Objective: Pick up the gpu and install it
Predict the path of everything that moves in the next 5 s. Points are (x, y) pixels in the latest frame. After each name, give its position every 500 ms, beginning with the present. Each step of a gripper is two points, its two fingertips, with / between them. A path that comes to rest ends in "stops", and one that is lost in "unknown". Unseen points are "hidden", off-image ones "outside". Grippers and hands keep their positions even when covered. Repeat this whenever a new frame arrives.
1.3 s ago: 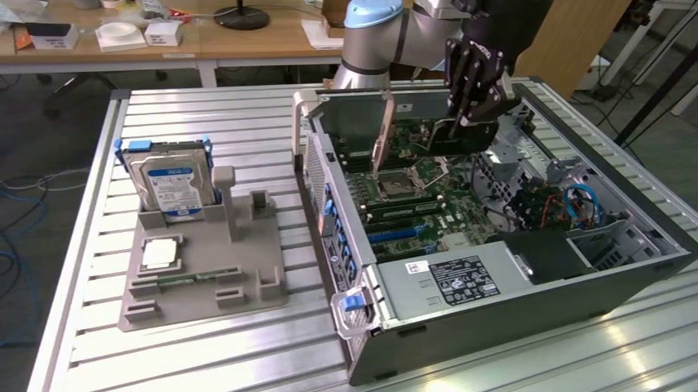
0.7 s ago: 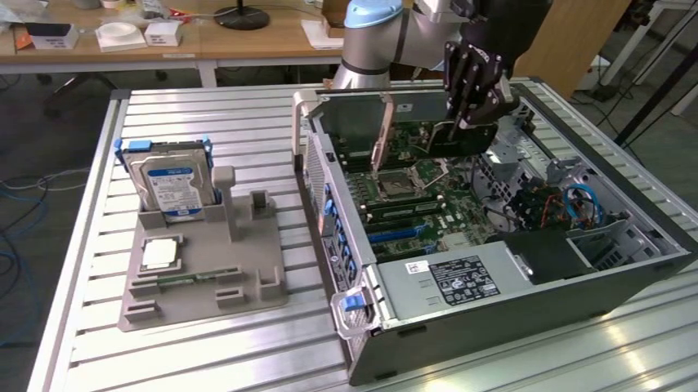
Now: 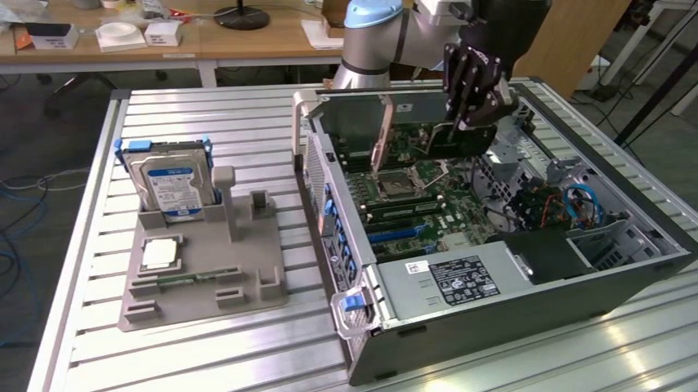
graphics card with metal bracket: (435, 139) (434, 141) (434, 144) (433, 145) (433, 146) (433, 146) (433, 147) (432, 150) (432, 154) stops
gripper: (449, 134)/(454, 142) (448, 135)/(453, 143) (447, 137)/(452, 145) (447, 138)/(452, 147) (447, 139)/(452, 147) (447, 139)/(452, 147) (446, 140)/(451, 148) (446, 144)/(451, 152) (446, 148)/(451, 156) stops

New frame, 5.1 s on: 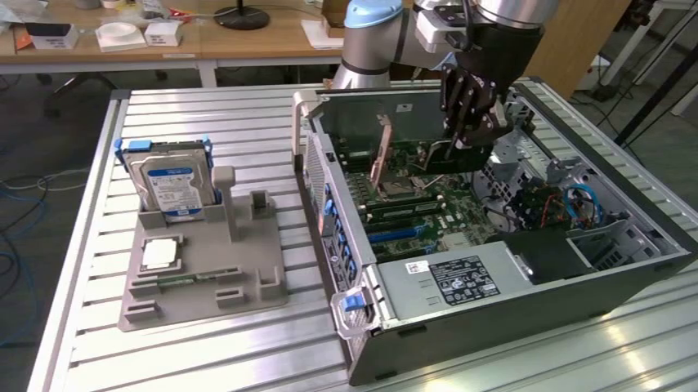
graphics card with metal bracket: (432, 157) (431, 159) (430, 161) (430, 163) (429, 165) (428, 166) (428, 167) (427, 168) (425, 173) (423, 177) (421, 181)
gripper: (446, 151)/(451, 159) (446, 152)/(450, 160) (444, 155)/(449, 163) (443, 158)/(448, 166) (443, 158)/(448, 167) (443, 159)/(447, 167) (442, 160)/(447, 168) (441, 162)/(446, 170) (440, 166)/(444, 175) (438, 171)/(442, 179) (435, 176)/(440, 184)

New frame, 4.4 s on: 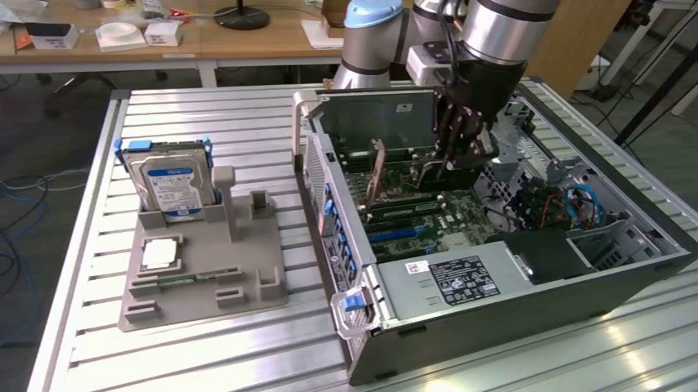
graphics card with metal bracket: (423, 176) (421, 180) (420, 184) (419, 185) (416, 189) (412, 193) (408, 197) (406, 200) (404, 203) (402, 207) (400, 209)
gripper: (438, 170)/(442, 178) (436, 175)/(440, 183) (435, 178)/(439, 187) (434, 179)/(438, 187) (430, 183)/(435, 191) (425, 188)/(429, 196) (420, 193)/(424, 201) (417, 197)/(421, 206) (415, 200)/(419, 209) stops

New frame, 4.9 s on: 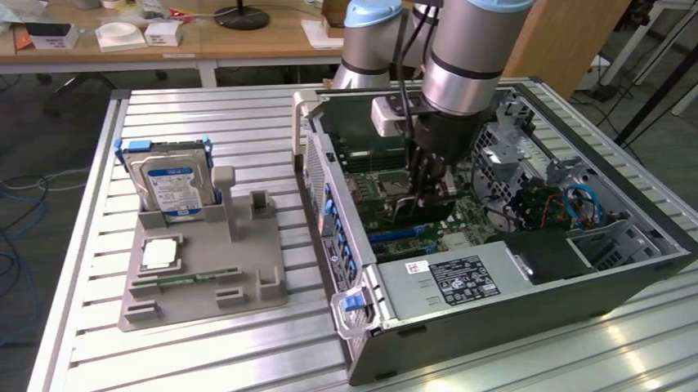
gripper: (412, 205)/(416, 213) (411, 206)/(415, 214) (409, 206)/(413, 215) (407, 207)/(411, 215) (407, 208)/(410, 217) (406, 211)/(409, 219) stops

